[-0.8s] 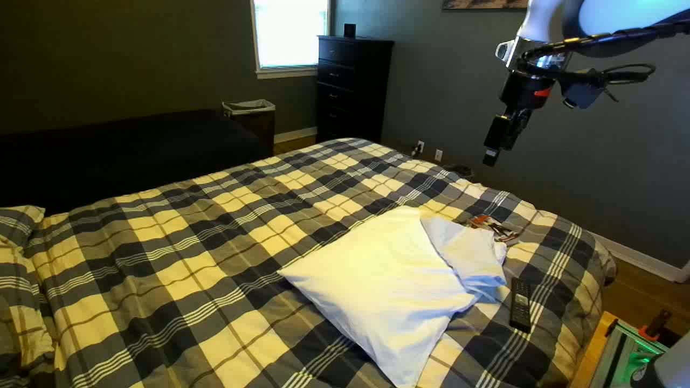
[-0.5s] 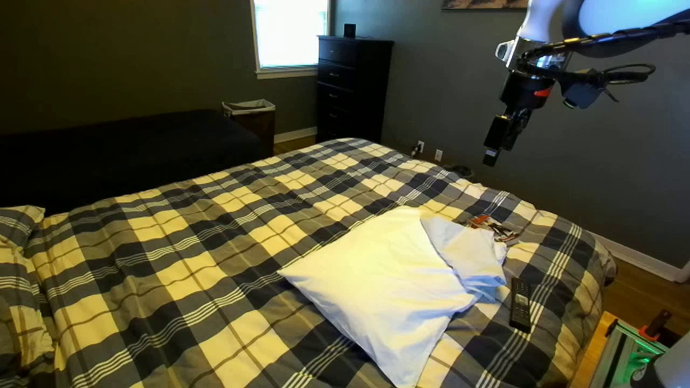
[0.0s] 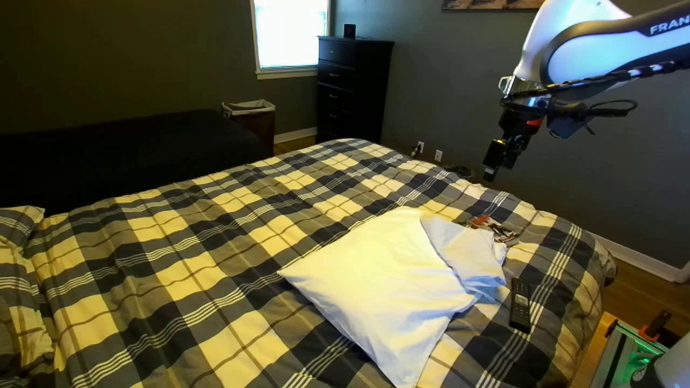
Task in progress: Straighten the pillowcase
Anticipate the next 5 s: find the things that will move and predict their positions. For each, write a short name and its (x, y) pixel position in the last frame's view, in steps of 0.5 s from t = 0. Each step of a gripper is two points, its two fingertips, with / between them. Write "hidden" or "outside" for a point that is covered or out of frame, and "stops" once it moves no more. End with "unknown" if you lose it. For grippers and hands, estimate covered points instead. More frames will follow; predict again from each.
gripper: (507, 168)/(489, 180) (514, 195)/(497, 205) (512, 211)/(494, 218) (507, 213)/(491, 220) (503, 221)/(492, 228) (496, 225)/(488, 233) (488, 229)/(482, 236) (490, 235)/(487, 241) (488, 236)/(487, 238) (482, 233)/(482, 233) (464, 223)/(464, 223)

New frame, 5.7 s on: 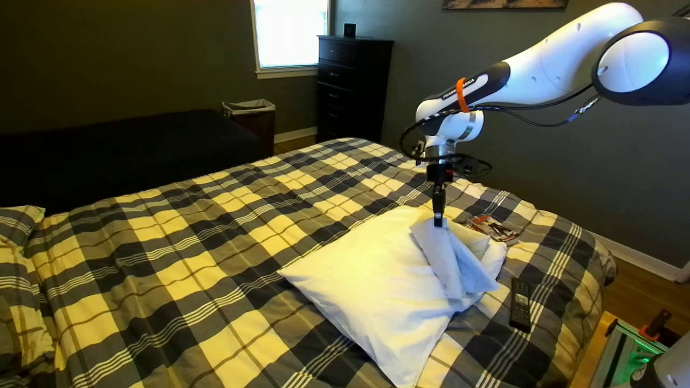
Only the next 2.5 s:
gripper: (440, 227)/(440, 227) (427, 229)/(427, 229) (416, 230)/(415, 229) (417, 215)/(411, 215) (431, 198)/(421, 205) (442, 196)/(431, 205)

